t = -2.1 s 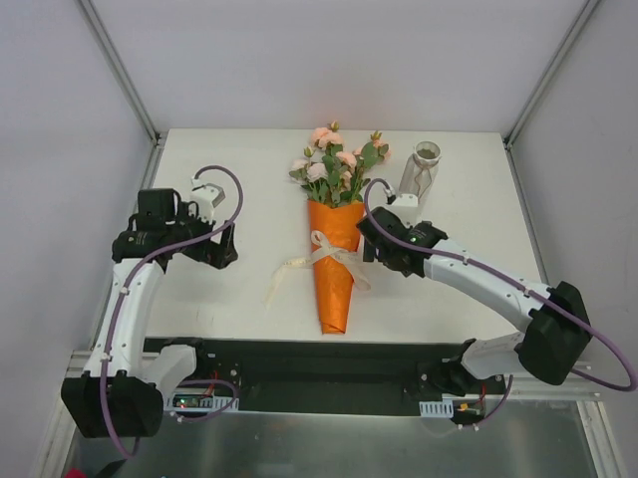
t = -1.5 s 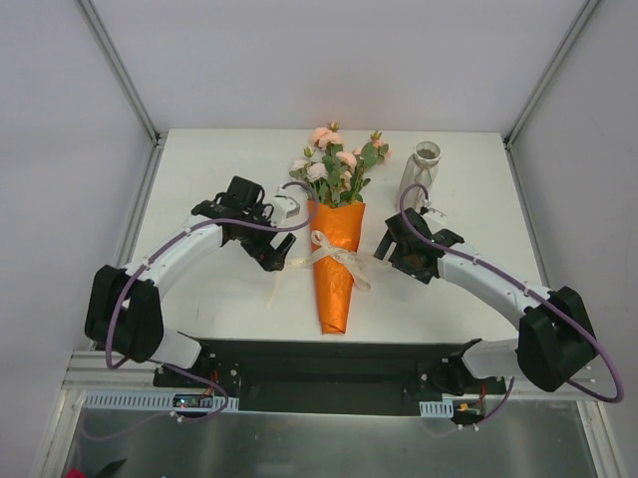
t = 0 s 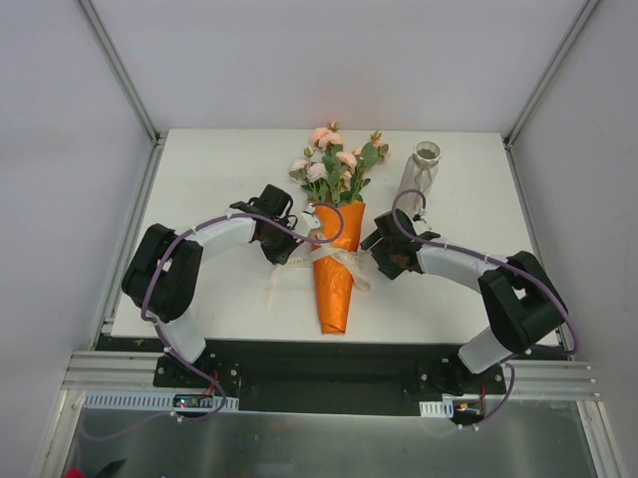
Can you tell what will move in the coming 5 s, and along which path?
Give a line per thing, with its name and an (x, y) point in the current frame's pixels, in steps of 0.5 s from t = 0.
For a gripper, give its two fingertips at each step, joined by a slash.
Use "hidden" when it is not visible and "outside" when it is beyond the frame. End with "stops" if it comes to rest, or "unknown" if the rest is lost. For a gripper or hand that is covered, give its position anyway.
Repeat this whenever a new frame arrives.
cream ribbon: (322, 260) (321, 259) (319, 251) (312, 254) (331, 258) (340, 261) stops
robot's left gripper: (285, 261)/(285, 262) (281, 253)/(281, 254) (239, 228)/(240, 229) (164, 207)/(166, 207) (172, 211)/(208, 221) (191, 227)/(224, 235) (191, 233)/(224, 241) stops
robot's right gripper: (364, 249)/(380, 267) (376, 260)/(376, 261) (413, 255)/(413, 256) (471, 260)/(471, 261) (403, 232)/(438, 242) (332, 317)/(350, 285) (329, 324)/(342, 291) (327, 324)/(338, 292) (323, 322)/(333, 291) (316, 297)/(333, 269) (334, 292)/(363, 268)

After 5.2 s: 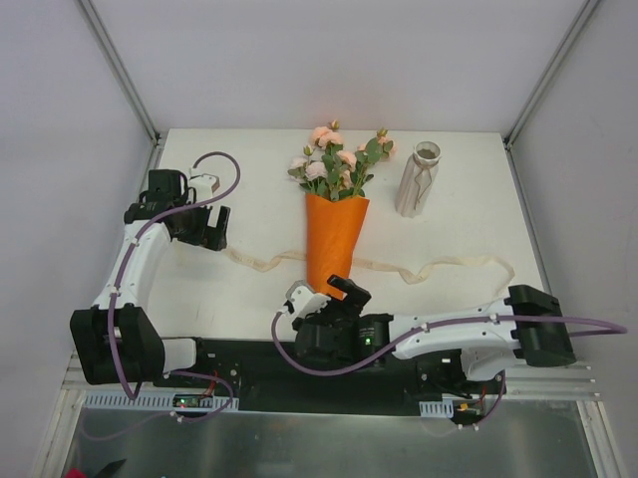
orange wrapping paper: (332, 255) (331, 255) (330, 252) (344, 253) (363, 264) (371, 272) (370, 271) (361, 270) (350, 269) stops
robot's left gripper: (192, 234)/(225, 244) (193, 235)/(225, 245) (192, 235)/(225, 245) (191, 231)/(224, 241) (208, 215)/(240, 230) (209, 220)/(241, 236) (208, 226)/(239, 242) (206, 222)/(239, 237) (167, 204)/(209, 213) (177, 183)/(218, 196) (300, 206)/(320, 228)
robot's right gripper: (325, 308)/(348, 280) (318, 307)/(334, 279) (309, 283)/(326, 260) (332, 262)/(369, 249) (394, 234)/(436, 240) (378, 247)/(406, 257) (378, 272)/(386, 277) (349, 239)/(349, 239) (237, 243)/(254, 238) (270, 202)/(299, 202) (352, 231)/(382, 235)

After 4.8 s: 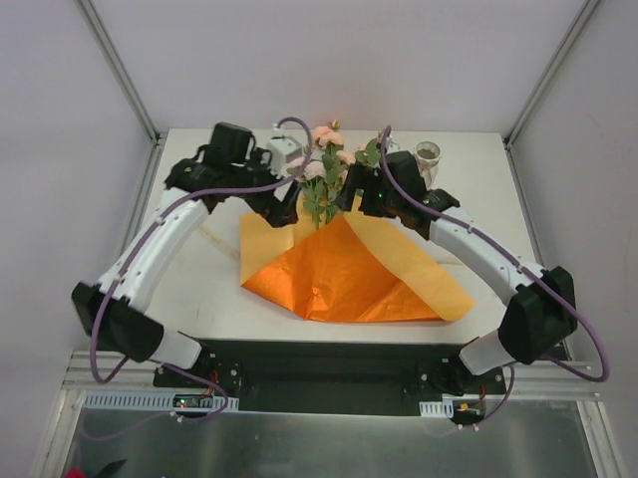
orange wrapping paper: (347, 267) (346, 267) (345, 267) (343, 268) (336, 272) (330, 278) (326, 291) (327, 312) stops
robot's left gripper: (273, 195)/(298, 219) (309, 212)/(327, 231) (300, 235)/(312, 249) (305, 253)/(306, 254) (300, 276)/(300, 277) (282, 292)/(281, 317) (263, 207)/(283, 234) (230, 244)/(258, 257) (225, 245)/(253, 258) (223, 244)/(251, 259) (219, 243)/(247, 259)
robot's right gripper: (335, 202)/(366, 207) (368, 229)/(397, 235) (372, 236)/(398, 243) (374, 231)/(398, 238) (371, 228)/(394, 234) (336, 287)/(355, 282) (349, 327)/(373, 314) (336, 217)/(351, 215) (338, 211)/(349, 210) (337, 218)/(347, 218) (344, 219)/(345, 219)

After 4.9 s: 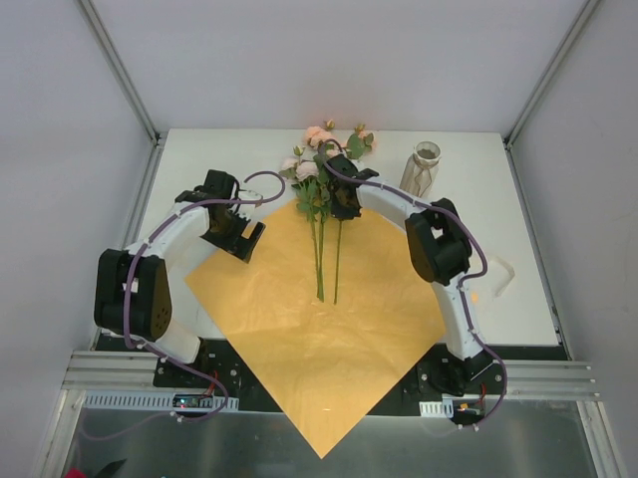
peach flower stem: (349, 195) (357, 148) (407, 51) (450, 41) (477, 42) (473, 74) (487, 99) (491, 106) stops
peach flower stem: (327, 211) (329, 211) (329, 211) (329, 211) (329, 211) (329, 211) (329, 211) (329, 211) (330, 211) (332, 190) (333, 161)
robot's left gripper: (220, 244)/(248, 259) (214, 241)/(243, 257) (209, 240)/(239, 256) stops
robot's right gripper: (343, 218)/(344, 218) (348, 173)/(349, 173) (399, 70)/(400, 70) (456, 53)/(457, 53) (464, 62)/(465, 62) (432, 108)/(450, 110) (372, 143)/(396, 142) (320, 212)/(342, 207) (322, 221)/(333, 220) (330, 216)/(330, 216) (333, 182)/(334, 181)

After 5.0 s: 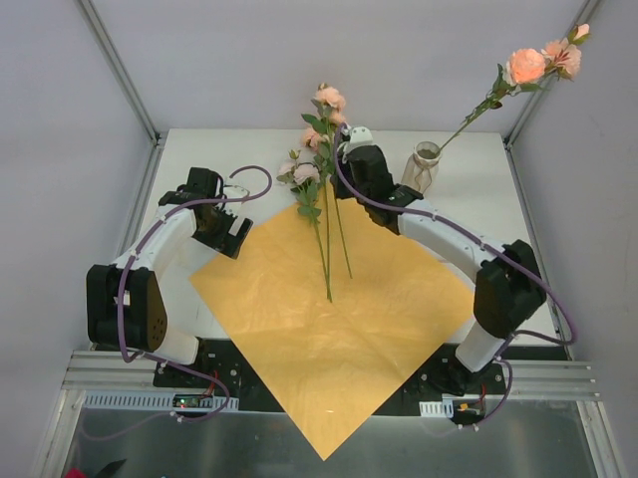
peach flower stem: (333, 159) (397, 49) (425, 61) (442, 73) (439, 88) (437, 102) (436, 112) stops
pale pink flower stem: (309, 209) (309, 209) (309, 209) (309, 209) (309, 209) (309, 209) (309, 209) (308, 209) (302, 191) (332, 80) (429, 45)
robot's right gripper: (333, 178)/(334, 177) (397, 55)/(398, 54) (446, 34)/(447, 34) (431, 86)/(439, 86) (392, 118)/(420, 115) (314, 195)/(331, 186) (305, 228)/(320, 220) (305, 226)/(315, 221) (304, 214)/(305, 214) (339, 96)/(340, 95) (432, 51)/(433, 51)

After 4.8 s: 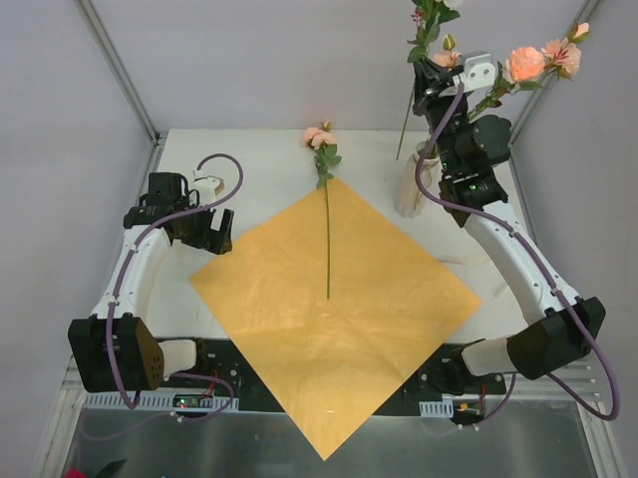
pale pink flower stem: (424, 42) (441, 52) (427, 87) (422, 107) (419, 119) stops
peach flower stem: (325, 193) (325, 193) (325, 193) (325, 193) (325, 193) (325, 194) (325, 194) (325, 195) (324, 97) (429, 17) (466, 38)
robot's left gripper: (199, 236)/(231, 246) (200, 227)/(232, 237) (200, 226)/(231, 236) (197, 226)/(229, 236) (195, 226)/(227, 237) (196, 228)/(228, 238) (197, 228)/(228, 238) (196, 227)/(228, 238) (189, 227)/(221, 237) stops
robot's right gripper: (419, 56)/(420, 56) (439, 52)/(440, 52) (425, 93)/(436, 91) (370, 124)/(402, 116) (316, 186)/(339, 175) (318, 202)/(335, 195) (324, 209)/(335, 206) (331, 207)/(331, 207) (330, 136)/(331, 136) (426, 16)/(427, 16) (462, 47)/(463, 47)

